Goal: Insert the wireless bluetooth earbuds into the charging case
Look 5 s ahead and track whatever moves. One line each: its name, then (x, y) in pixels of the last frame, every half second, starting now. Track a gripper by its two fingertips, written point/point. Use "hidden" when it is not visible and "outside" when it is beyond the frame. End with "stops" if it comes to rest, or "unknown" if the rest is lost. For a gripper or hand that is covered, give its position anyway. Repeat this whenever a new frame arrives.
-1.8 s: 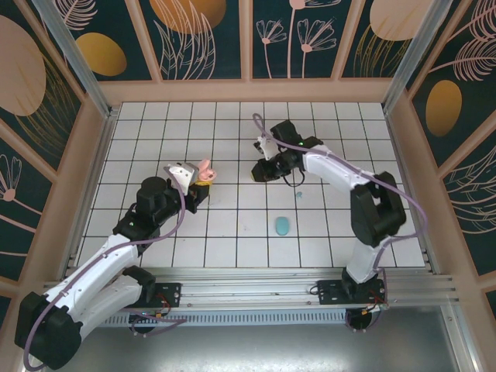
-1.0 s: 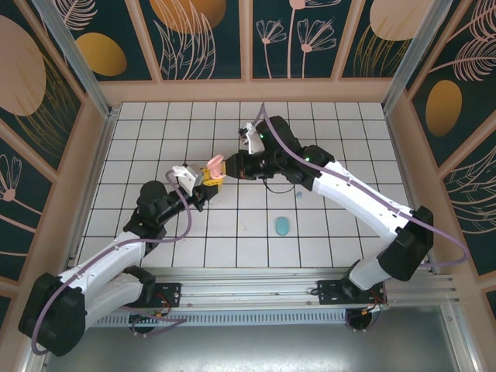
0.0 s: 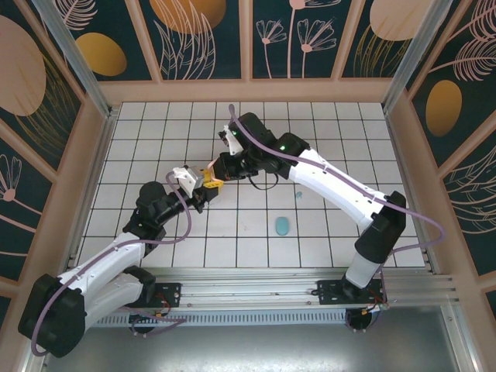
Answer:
pink charging case: (216, 169) hidden hidden (218, 175) (219, 175) (222, 178) (224, 175) (226, 169) (226, 167) (223, 164) (243, 146)
robot's left gripper: (216, 175)/(220, 179) (217, 178)/(221, 182) (216, 178)/(220, 182) (216, 177)/(220, 182) (216, 177)/(220, 181) (218, 178)/(222, 183) (220, 175)/(223, 180) (222, 170)/(225, 175) (223, 169)/(226, 175) (221, 167)/(225, 172) (207, 157)/(221, 168)
robot's right gripper: (216, 174)/(219, 174) (215, 178)/(217, 178) (213, 178)/(219, 177) (214, 176)/(221, 175) (212, 167)/(218, 166) (216, 159)/(221, 158) (242, 174)/(254, 174) (235, 160)/(246, 165) (229, 156)/(237, 161) (224, 160)/(226, 162) (244, 141)/(246, 144)

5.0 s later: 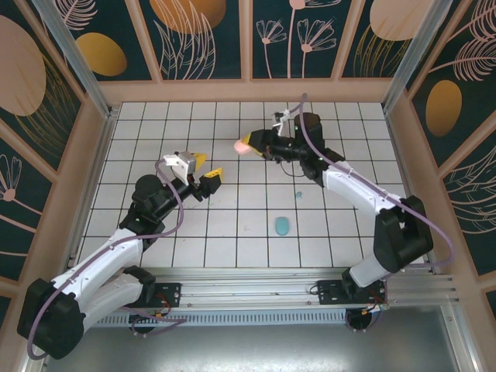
pink charging case: (243, 146) (265, 168) stops
blue charging case: (282, 226) (282, 226) (282, 226) (282, 226) hidden hidden (276, 221) (275, 222) (274, 217) (272, 202) (270, 187)
robot's left gripper: (207, 157)/(221, 168) (206, 165)/(220, 175) (221, 179)/(234, 187) (272, 210)/(290, 219) (274, 224)/(295, 233) (259, 221)/(276, 229) (261, 213)/(275, 230) (266, 213)/(273, 233) (269, 216)/(274, 230) (271, 214)/(274, 220) (268, 183)/(271, 189)
robot's right gripper: (245, 141)/(247, 144) (265, 165)/(268, 168) (273, 160)/(283, 165) (299, 174)/(310, 181) (303, 182)/(314, 189) (302, 180)/(313, 187) (302, 186)/(312, 192) (301, 193)/(311, 199) (300, 193)/(310, 199) (299, 189)/(307, 196) (275, 181)/(283, 184)

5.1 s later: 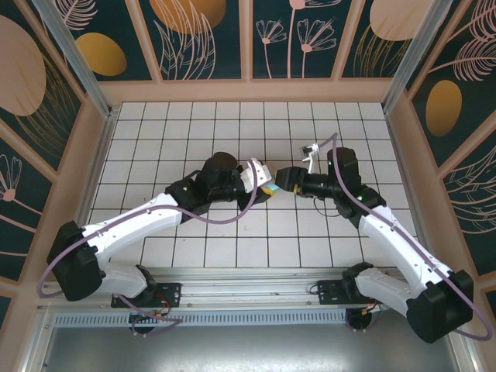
blue charging case: (270, 184) (267, 181) (266, 171) (262, 169) (260, 168) (255, 169) (251, 169) (251, 169) (251, 169) (251, 167) (251, 165)
robot's left gripper: (268, 182)/(271, 189) (262, 180)/(265, 189) (249, 165)/(259, 184) (261, 166)/(266, 181) (261, 168)/(264, 177) (252, 169)/(255, 178) stops
robot's right gripper: (271, 178)/(280, 181) (267, 176)/(270, 178) (267, 164)/(268, 167) (262, 161)/(263, 165) (262, 159)/(263, 167) (276, 155)/(285, 153) (250, 176)/(260, 169) (255, 178)/(265, 169) (253, 179)/(261, 172) (253, 167)/(262, 160) (251, 157)/(262, 152)

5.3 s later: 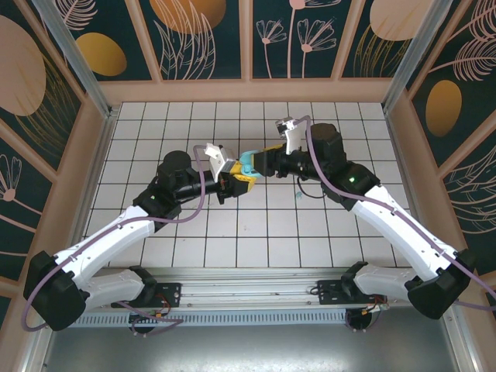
blue earbud: (298, 195) (298, 195) (298, 195) (298, 195) hidden hidden (296, 197) (293, 201) (290, 205) hidden hidden
robot's right gripper: (252, 157)/(264, 152) (256, 158)/(268, 154) (294, 149)/(306, 153) (297, 187)/(306, 190) (296, 193)/(303, 194) (296, 194)/(303, 195) (296, 196)/(302, 196) (288, 198)/(292, 198) (285, 207)/(294, 206) stops

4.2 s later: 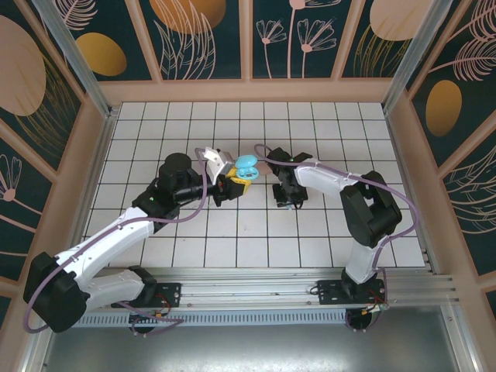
blue earbud: (289, 206) hidden hidden hidden hidden (267, 177) (251, 177) (251, 179) (250, 180) stops
robot's right gripper: (284, 204)/(292, 203) (285, 204)/(292, 204) (287, 207)/(293, 207) (287, 204)/(291, 204) (288, 179)/(290, 179) (267, 182)/(268, 181) (254, 174)/(255, 173) (254, 179)/(255, 179) (255, 178)/(256, 177) (255, 181)/(255, 180) (254, 184)/(256, 181)

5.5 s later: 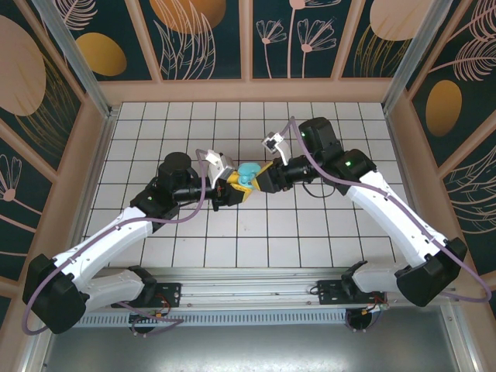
robot's right gripper: (253, 183)/(257, 178) (254, 178)/(260, 172) (270, 149)/(277, 146) (247, 161)/(253, 163) (207, 157)/(212, 157) (205, 174)/(210, 171) (208, 180)/(215, 176) (215, 182)/(220, 179) (225, 182)/(228, 180) (285, 182)/(288, 183) (304, 204)/(309, 206)

